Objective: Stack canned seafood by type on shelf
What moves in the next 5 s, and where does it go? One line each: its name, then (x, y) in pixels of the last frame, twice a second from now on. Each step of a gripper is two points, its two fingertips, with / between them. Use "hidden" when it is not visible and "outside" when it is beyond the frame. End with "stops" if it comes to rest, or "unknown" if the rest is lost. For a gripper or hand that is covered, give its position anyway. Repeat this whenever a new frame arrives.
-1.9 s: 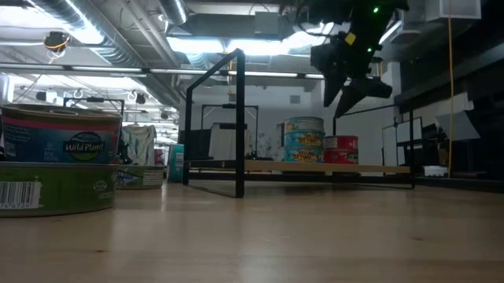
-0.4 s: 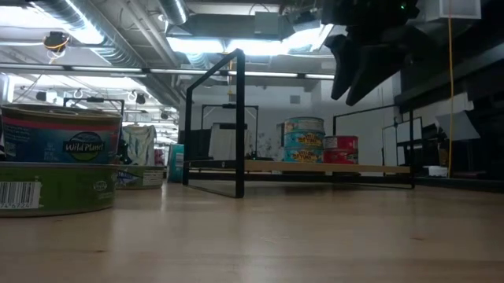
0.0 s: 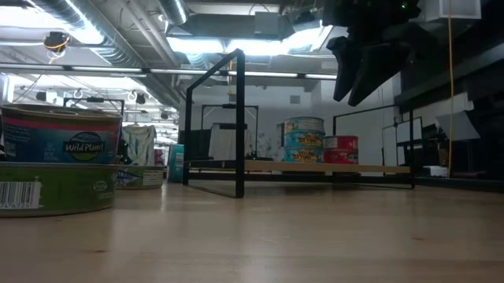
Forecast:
robot's right gripper: (350, 105)/(336, 101) (350, 105)/(337, 101) (350, 105)/(337, 101) (350, 105)/(337, 101) (352, 105)/(338, 102) (363, 88)/(349, 87) (375, 43)/(363, 47) (384, 20)/(376, 23) (391, 7)/(382, 15) (363, 4)/(353, 10) (336, 13)/(327, 17)

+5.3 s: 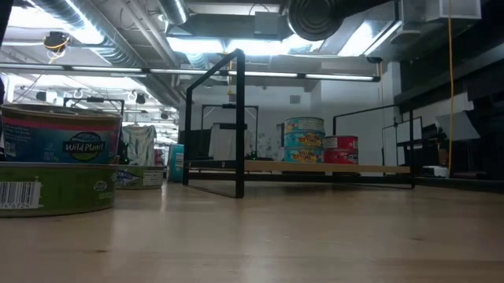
red seafood can: (314, 13) (321, 29) (329, 44) (335, 79) (339, 114) (337, 121) (335, 122) (336, 124) (338, 126) stops
robot's left gripper: outside outside outside (302, 1)/outside (292, 15)/(299, 10) (293, 15)/(300, 9) (293, 15)/(300, 8) (293, 14)/(300, 8) (293, 14)/(300, 8) (293, 14)/(300, 8) (296, 3)/outside
robot's right gripper: (333, 18)/(325, 21) (331, 20)/(325, 21) (339, 40)/(335, 36) (349, 82)/(346, 77) (350, 116)/(346, 110) (349, 124)/(345, 118) (346, 124)/(342, 118) (347, 125)/(343, 119) (349, 129)/(340, 119) (361, 134)/(349, 125) (362, 132)/(350, 122)

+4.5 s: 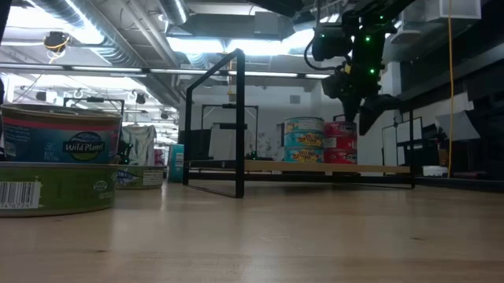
robot's left gripper: (293, 14)/(300, 8) (296, 3)/outside outside (196, 5)/outside outside (66, 24)/outside (3, 75)/(25, 59) (4, 113)/(22, 109) (9, 111)/(24, 106) stops
robot's right gripper: (361, 134)/(349, 125) (362, 132)/(350, 122) (382, 134)/(369, 126) (378, 120)/(369, 114) (378, 82)/(367, 82) (357, 3)/(335, 18) (337, 34)/(314, 45) (291, 33)/(270, 46) (205, 61)/(194, 37) (159, 118)/(150, 67) (150, 124)/(143, 77)

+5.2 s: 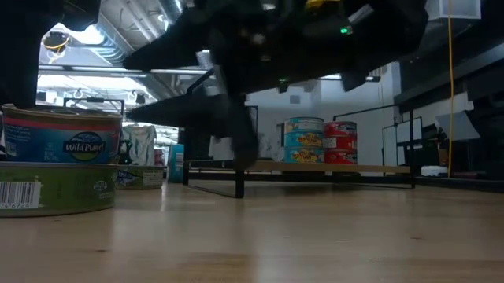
blue Wild Planet can: (61, 136) (63, 136) (64, 136) (73, 136) (74, 136) (67, 134) (73, 138) (78, 141) stops
robot's left gripper: (10, 113)/(23, 108) (9, 113)/(23, 108) (9, 113)/(23, 108) (32, 116)/(45, 112) (37, 113)/(38, 113) (39, 113)/(40, 113) (41, 113)/(43, 113) (40, 112)/(41, 111) (43, 114)/(44, 114) stops
robot's right gripper: (131, 115)/(126, 67) (126, 148)/(119, 101) (130, 163)/(119, 115) (135, 157)/(127, 111) (132, 158)/(123, 111) (128, 160)/(120, 112) (134, 172)/(121, 124) (135, 174)/(122, 126) (131, 176)/(118, 127) (132, 179)/(119, 130) (130, 184)/(119, 136)

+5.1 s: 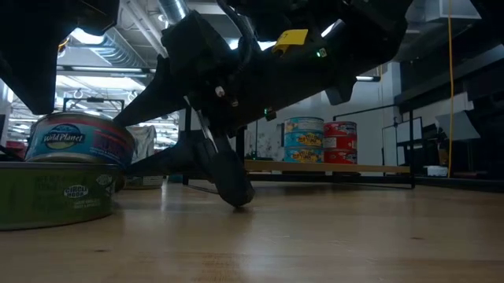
blue Wild Planet can: (80, 144) (80, 144) (80, 144) (80, 146) (80, 163) (80, 178) (80, 178) (81, 178) (86, 178) (84, 177) (79, 173)
robot's left gripper: (43, 114)/(44, 114) (43, 114)/(44, 114) (43, 114)/(44, 114) (44, 114)/(44, 114) (59, 116)/(60, 116) (67, 118)/(68, 117) (74, 115)/(61, 110) (64, 151)/(43, 157) (66, 165)/(48, 172) (65, 167)/(64, 167) (71, 145)/(71, 145)
robot's right gripper: (130, 184)/(119, 136) (126, 184)/(116, 136) (122, 178)/(115, 130) (124, 169)/(120, 125) (125, 169)/(122, 126) (125, 168)/(122, 125) (128, 173)/(125, 131) (128, 173)/(125, 132) (128, 174)/(126, 132) (128, 174)/(126, 133) (123, 176)/(119, 131)

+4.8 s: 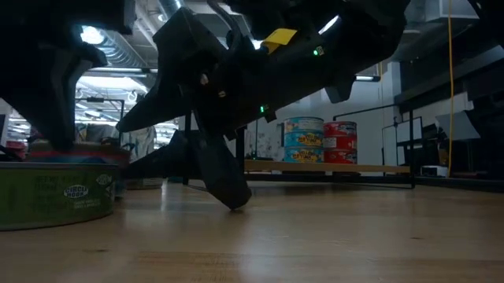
blue Wild Planet can: (77, 176) (82, 166) (90, 152) (98, 143) (106, 139) (104, 128) (151, 64) (264, 22) (345, 60) (324, 119) (310, 134)
robot's left gripper: (66, 149)/(66, 149) (76, 140)/(76, 140) (86, 118)/(86, 118) (102, 112)/(102, 112) (107, 107)/(106, 105) (97, 32)/outside outside outside outside outside outside
robot's right gripper: (125, 176)/(121, 132) (125, 176)/(120, 131) (131, 175)/(127, 131) (131, 174)/(127, 132) (132, 163)/(129, 132) (130, 152)/(127, 118) (163, 80)/(158, 46) (291, 23)/(272, 0) (381, 66)/(362, 48) (338, 135)/(330, 116) (309, 149)/(304, 133)

